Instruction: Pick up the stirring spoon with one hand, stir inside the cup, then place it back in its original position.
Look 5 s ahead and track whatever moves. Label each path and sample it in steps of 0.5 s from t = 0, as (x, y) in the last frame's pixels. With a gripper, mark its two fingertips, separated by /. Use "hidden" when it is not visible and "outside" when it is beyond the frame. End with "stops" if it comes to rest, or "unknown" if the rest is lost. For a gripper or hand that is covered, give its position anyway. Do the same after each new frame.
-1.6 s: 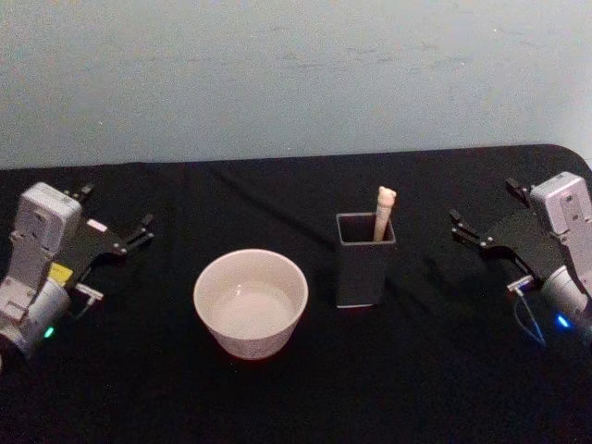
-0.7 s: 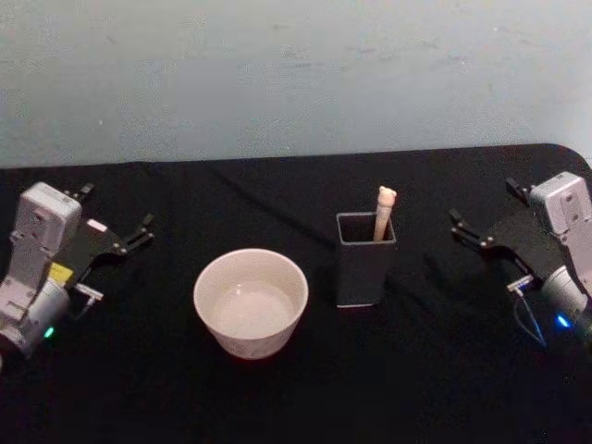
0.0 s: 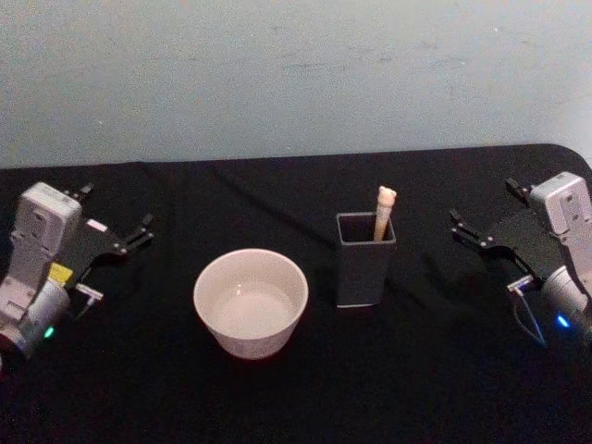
spoon with bear-topped beige handle: (377, 241) (377, 241) (377, 241) (377, 241) (377, 241) (377, 241) (377, 241) (377, 241) (377, 228) (377, 206) (361, 193)
robot's right gripper: (457, 215)/(510, 185) (457, 215)/(510, 185) (431, 217)/(480, 186) (392, 234)/(430, 200) (368, 217)/(404, 186) (358, 214)/(394, 183) (361, 212)/(391, 185) (369, 204)/(383, 192) (374, 202)/(382, 195) (374, 178)/(382, 170) (383, 129)/(392, 120)

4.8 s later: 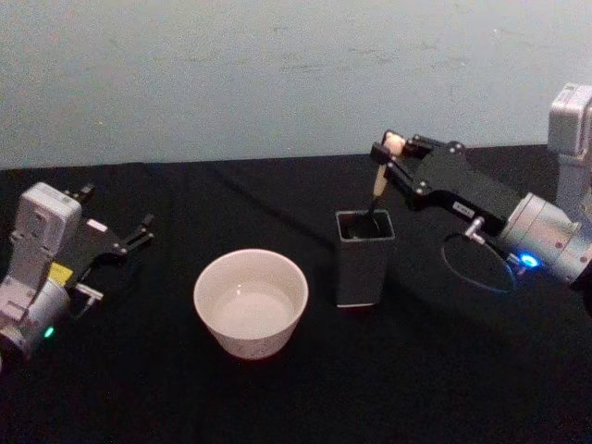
spoon with bear-topped beige handle: (377, 193) (335, 193) (293, 193) (265, 212) (247, 243) (243, 258) (256, 256) (269, 272) (252, 278) (247, 260) (265, 254)
robot's right gripper: (379, 147)/(388, 138) (374, 108)/(383, 99) (302, 131)/(309, 120) (250, 182)/(256, 170) (233, 212)/(239, 200) (229, 228)/(234, 217) (242, 225)/(248, 214) (263, 235)/(268, 223) (239, 261)/(244, 248) (236, 226)/(241, 214) (255, 222)/(261, 210)

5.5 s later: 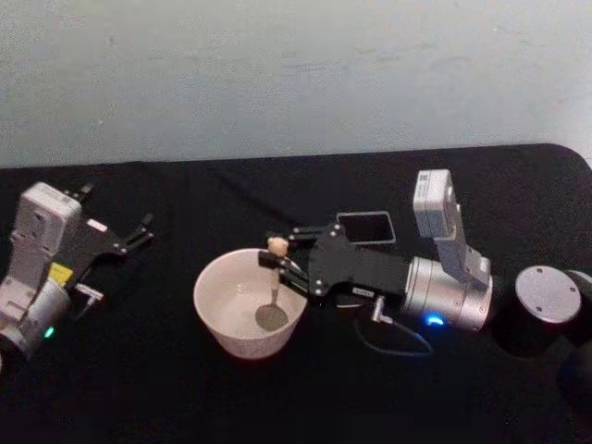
spoon with bear-topped beige handle: (275, 286) (269, 274) (262, 261) (268, 262) (264, 279) (237, 285) (250, 255) (261, 253) (269, 273) (248, 293) (242, 263)
robot's right gripper: (264, 254)/(269, 241) (233, 262)/(238, 248) (241, 226)/(246, 214) (261, 223)/(267, 211) (258, 251)/(263, 239) (225, 252)/(231, 238) (238, 222)/(244, 210) (252, 219)/(258, 208) (261, 245)/(267, 233) (233, 262)/(238, 249) (232, 227)/(238, 215)

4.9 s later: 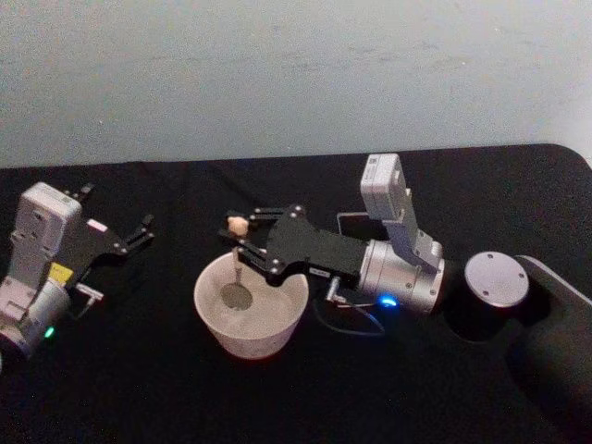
spoon with bear-topped beige handle: (237, 265) (261, 253) (281, 222) (302, 191) (334, 178) (374, 176) (379, 201) (371, 229) (366, 244) stops
robot's right gripper: (225, 232)/(231, 220) (250, 220)/(256, 208) (254, 211)/(260, 199) (287, 159)/(293, 147) (351, 123)/(359, 111) (384, 132)/(392, 121) (382, 158)/(389, 147) (368, 191)/(375, 181) (362, 208)/(369, 199) (362, 211)/(369, 203) (358, 213)/(370, 199)

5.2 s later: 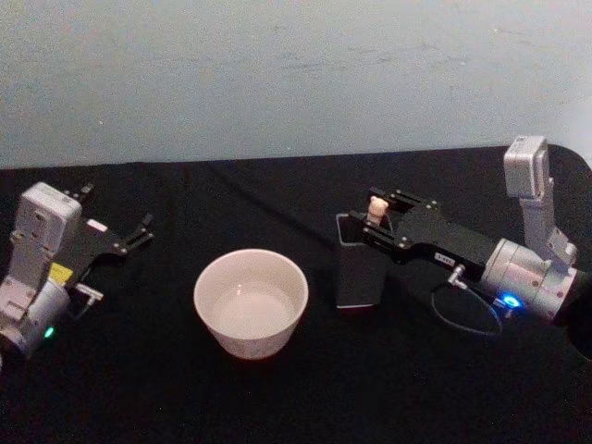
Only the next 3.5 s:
robot's right gripper: (355, 215)/(372, 196) (348, 224)/(380, 188) (363, 178)/(401, 140) (420, 162)/(470, 141) (414, 200)/(462, 181) stops

